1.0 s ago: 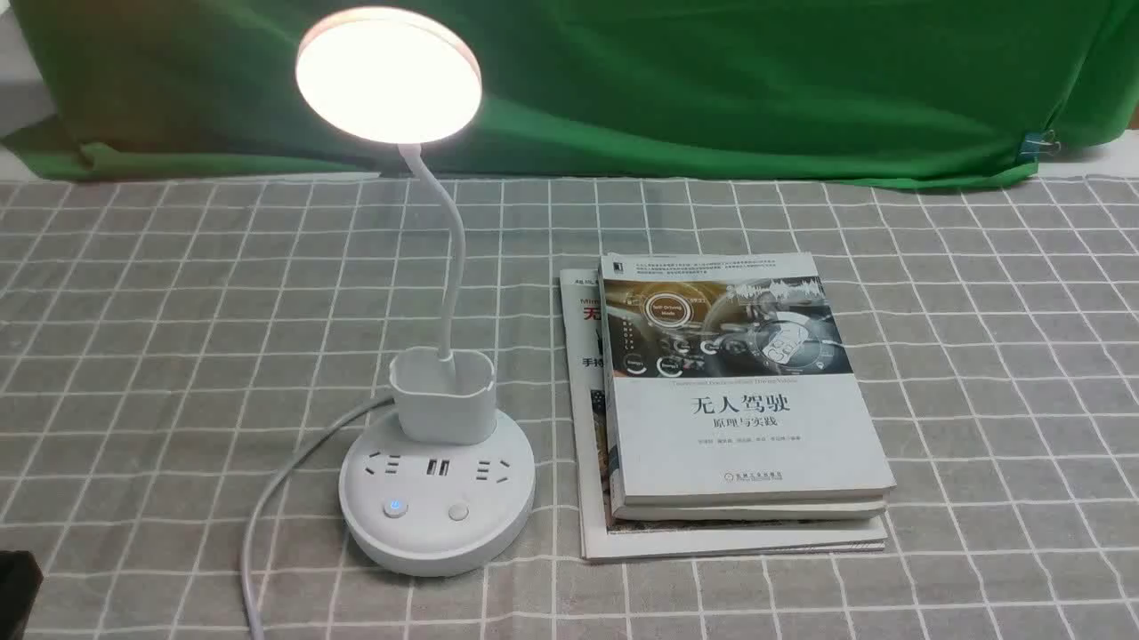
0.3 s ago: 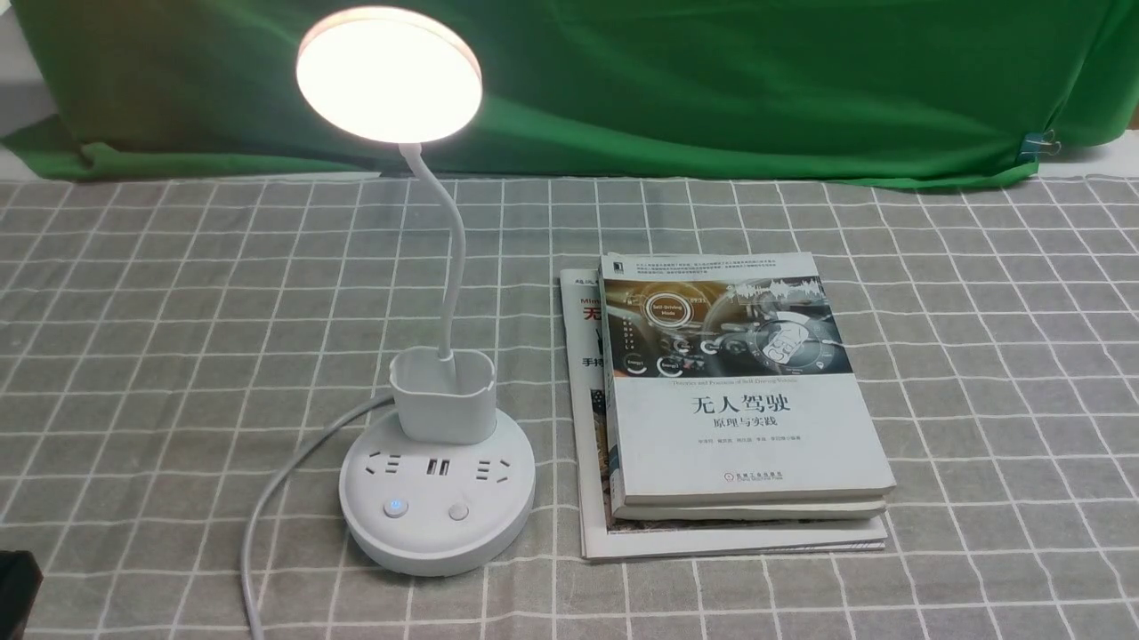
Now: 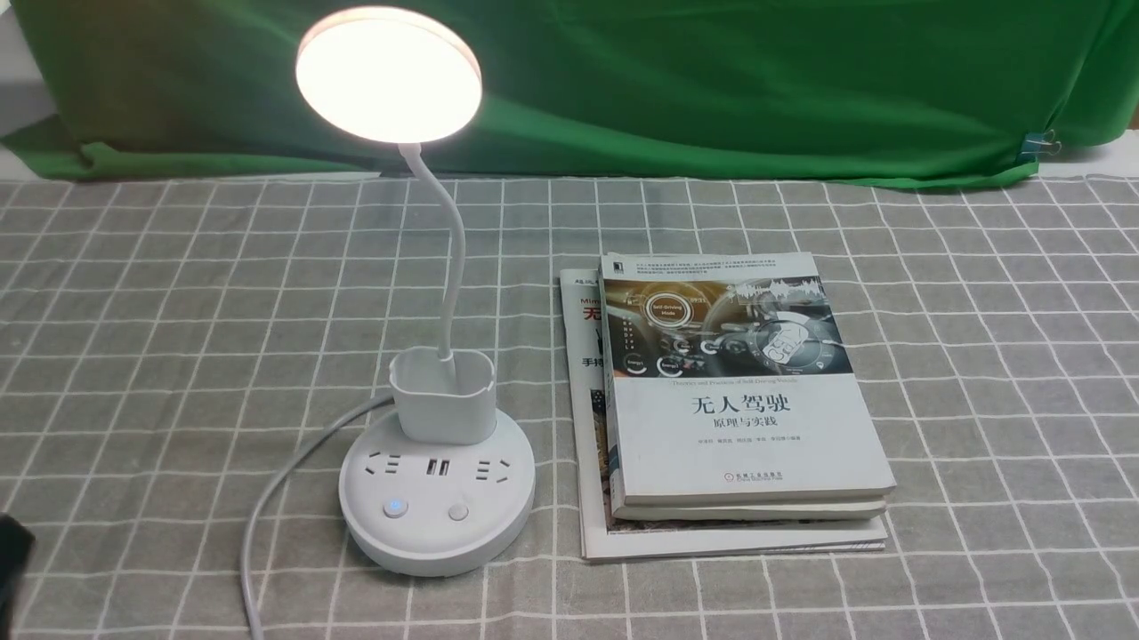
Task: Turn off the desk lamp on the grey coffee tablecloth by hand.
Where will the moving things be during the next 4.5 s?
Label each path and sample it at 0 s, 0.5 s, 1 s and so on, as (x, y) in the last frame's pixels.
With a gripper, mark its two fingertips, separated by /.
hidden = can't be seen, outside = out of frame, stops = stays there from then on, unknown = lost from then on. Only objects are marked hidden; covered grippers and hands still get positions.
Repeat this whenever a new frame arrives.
robot's left gripper: outside outside (169, 470)/(170, 470) (446, 523)/(447, 523) (458, 504)/(459, 504) (462, 505)/(462, 505) (467, 497)/(467, 497) (384, 525)/(385, 525) (267, 533)/(270, 534) (230, 508)/(233, 510)

